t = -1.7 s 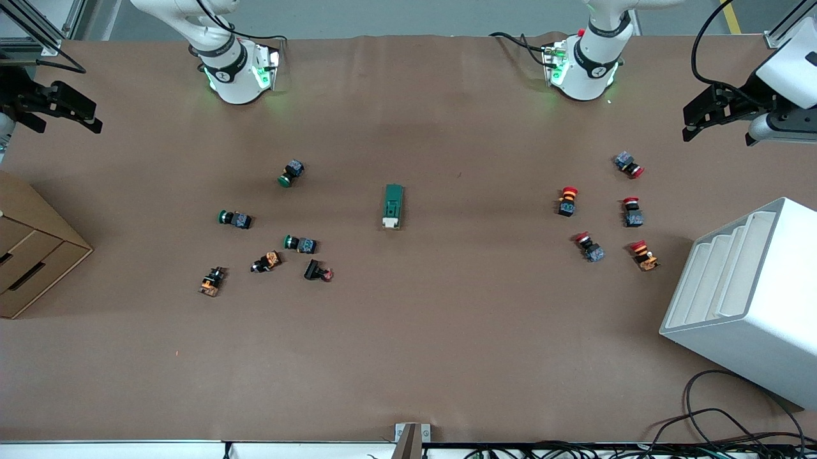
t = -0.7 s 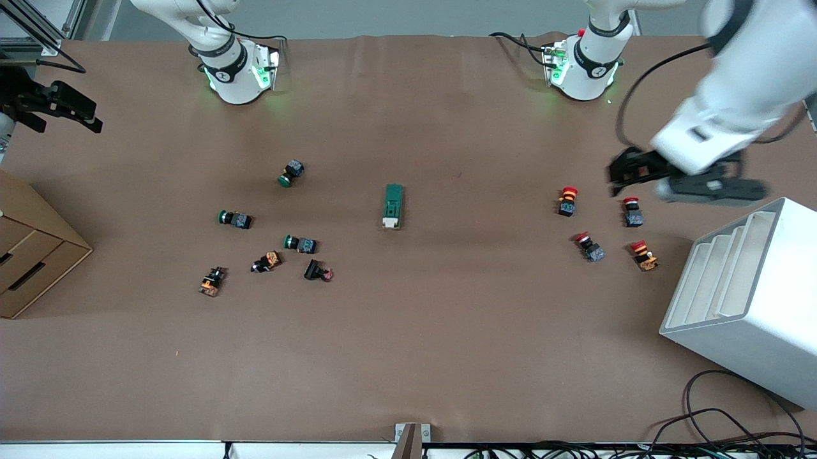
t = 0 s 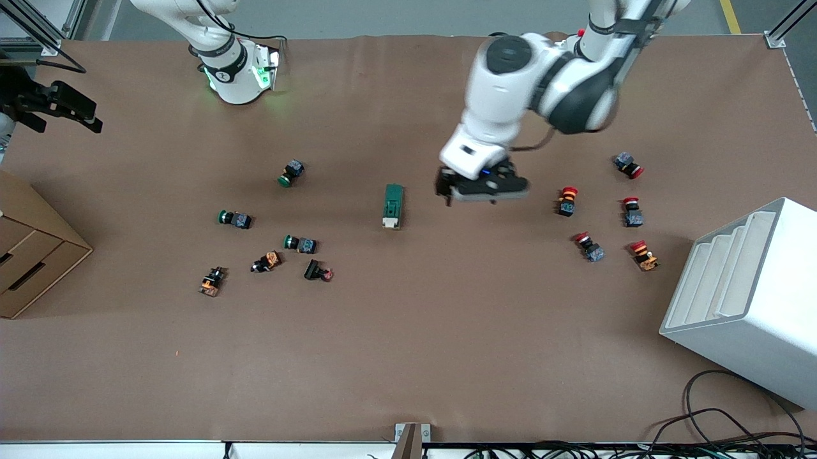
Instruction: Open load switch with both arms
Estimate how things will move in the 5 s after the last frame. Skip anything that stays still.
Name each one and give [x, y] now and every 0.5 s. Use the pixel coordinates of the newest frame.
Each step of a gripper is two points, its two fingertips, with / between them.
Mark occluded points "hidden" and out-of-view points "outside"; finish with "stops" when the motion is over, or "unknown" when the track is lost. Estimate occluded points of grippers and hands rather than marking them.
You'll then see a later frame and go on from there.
robot's left gripper: [450, 204]/[491, 202] [398, 181]/[434, 175] [383, 176]/[415, 174] [380, 169]/[411, 170] [379, 174]/[409, 175] stops
robot's right gripper: [46, 128]/[98, 128] [46, 128]/[98, 128] [46, 128]/[98, 128] [46, 128]/[98, 128] [38, 128]/[91, 129] [45, 144]/[97, 144] [118, 165]/[163, 175] [233, 187]/[265, 213] [302, 201]/[323, 231] [359, 205]/[369, 237] [374, 197]/[383, 229]

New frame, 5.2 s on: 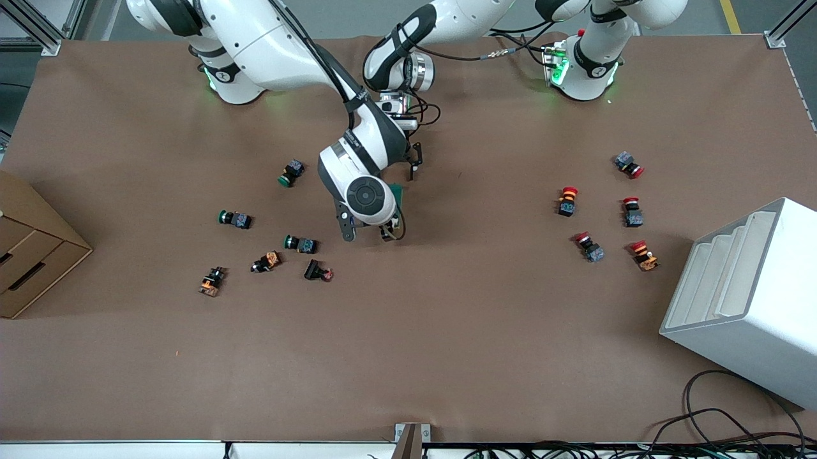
robot's left gripper: [380, 179]/[410, 180] [380, 180]/[410, 180] [380, 180]/[410, 180] [380, 180]/[410, 180] [380, 180]/[410, 180] [380, 180]/[410, 180] [380, 180]/[410, 180] [383, 181]/[413, 179] [370, 183]/[402, 174] [390, 217]/[429, 203] [468, 230]/[513, 210]
robot's right gripper: [380, 196]/[388, 228] [382, 184]/[390, 216] [385, 171]/[395, 202] [381, 158]/[392, 190] [380, 155]/[391, 186] [380, 158]/[391, 188] [374, 170]/[387, 201] [331, 201]/[355, 229] [263, 217]/[298, 238] [206, 226]/[246, 239] [162, 222]/[207, 229]

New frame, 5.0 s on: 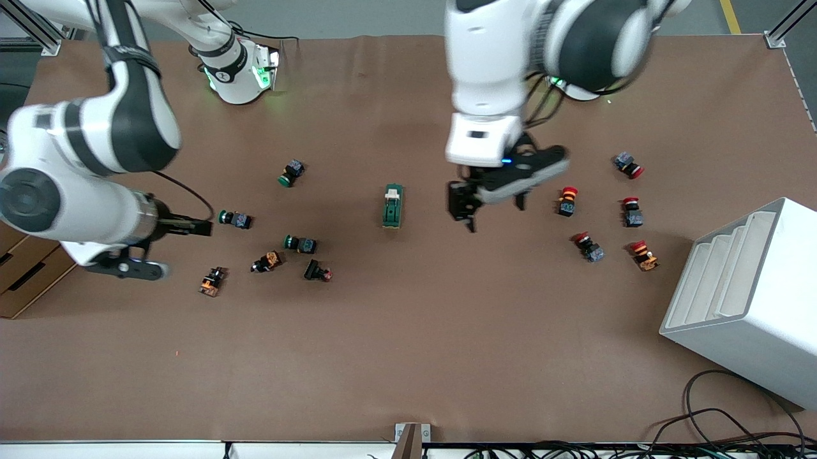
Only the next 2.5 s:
robot's left gripper: [472, 230]/[518, 210] [585, 234]/[637, 218] [669, 198]/[727, 188] [705, 159]/[762, 158] [693, 134]/[749, 138] [698, 133]/[755, 139]
robot's right gripper: [159, 222]/[203, 228] [67, 211]/[115, 211] [36, 197]/[88, 198] [35, 179]/[87, 178] [24, 147]/[78, 146] [27, 128]/[80, 130]

